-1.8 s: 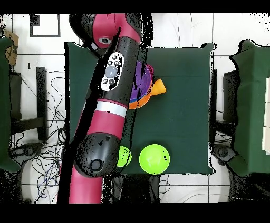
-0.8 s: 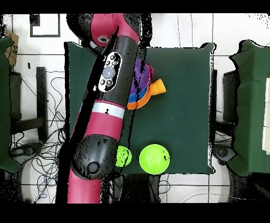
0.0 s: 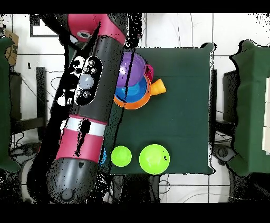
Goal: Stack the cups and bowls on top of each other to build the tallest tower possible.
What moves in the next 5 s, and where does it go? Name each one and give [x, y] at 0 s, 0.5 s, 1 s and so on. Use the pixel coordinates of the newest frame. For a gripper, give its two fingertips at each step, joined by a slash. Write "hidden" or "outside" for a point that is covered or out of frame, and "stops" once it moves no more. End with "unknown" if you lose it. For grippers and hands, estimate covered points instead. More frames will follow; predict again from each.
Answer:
blue bowl: [131, 87] hidden [127, 74] [128, 73] [129, 73] [130, 73] stops
blue cup: [132, 88] hidden [124, 68] [126, 67] [128, 66] [129, 66] [131, 67] [132, 70] [133, 73] [133, 75] [133, 75]
gripper: [112, 53]/[115, 62] [124, 51]/[127, 61] [148, 51]/[151, 62] [147, 48]/[150, 59] [144, 42]/[148, 52] [144, 43]/[148, 53] [142, 46]/[146, 55] [137, 57]/[140, 66] [139, 60]/[142, 70] stops

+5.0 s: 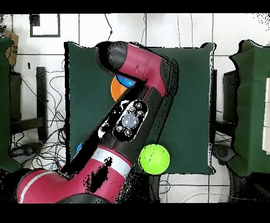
blue bowl: [132, 73] [132, 73] [132, 73] [134, 74] [135, 75] [135, 76] [133, 77] [131, 78] [127, 79] [126, 84] [130, 88]
blue cup: [133, 75] [133, 75] [133, 75] hidden [135, 71] [135, 72] [132, 74] [131, 76] [127, 79] [127, 85] [131, 88]
gripper: [140, 62]/[143, 70] [138, 60]/[141, 69] [138, 61]/[141, 70] [136, 70]/[139, 79] [137, 75]/[139, 83] [135, 77]/[138, 86] [134, 80]/[136, 88] [132, 81]/[134, 89] [130, 82]/[132, 90] [131, 85]/[133, 94] [134, 89]/[136, 97]

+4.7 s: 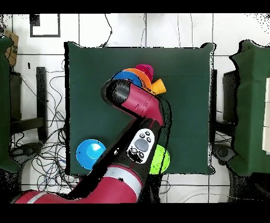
blue bowl: [127, 86] [132, 88] [135, 83] [139, 79] [144, 82] [141, 94] [137, 101] [139, 99] [142, 96] [142, 96] [139, 99]
blue cup: [127, 87] [133, 89] hidden hidden hidden [143, 94] [137, 101] [137, 101] [141, 97] [142, 98] [141, 100]
gripper: [132, 87]/[134, 95] [137, 89]/[139, 97] [141, 86]/[143, 95] [139, 71]/[142, 80] [136, 62]/[139, 71] [136, 61]/[139, 70] [136, 64]/[139, 73] [136, 67]/[139, 75] stops

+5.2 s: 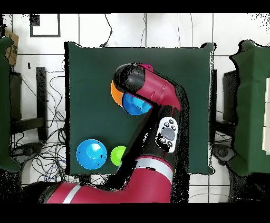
blue bowl: [138, 100] [135, 101] [141, 99] [145, 93] [144, 94] [141, 97] [141, 97] [141, 95] [139, 88] [136, 80] [135, 80]
blue cup: [141, 101] [140, 105] [144, 104] hidden hidden hidden hidden hidden hidden [143, 75] [142, 74]
gripper: [138, 70]/[140, 79] [138, 73]/[140, 82] [137, 69]/[139, 78] [136, 67]/[139, 76] [136, 70]/[137, 79] [138, 74]/[140, 83] [138, 74]/[140, 83] [134, 74]/[136, 83] [129, 74]/[131, 83] [122, 72]/[125, 81] [122, 72]/[125, 81]

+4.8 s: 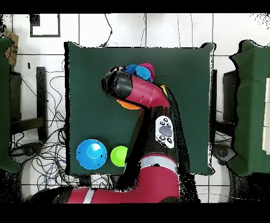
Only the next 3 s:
blue bowl: [135, 80] [135, 80] [135, 82] [135, 86] [131, 88] [125, 88] [121, 87]
blue cup: [142, 74] [143, 74] [142, 78] [141, 85] [136, 88] [127, 88] [123, 87]
gripper: [122, 72]/[125, 81] [122, 73]/[125, 81] [121, 77]/[124, 86] [119, 81]/[122, 90] [115, 82]/[118, 90] [107, 81]/[111, 89] [106, 81]/[109, 88]

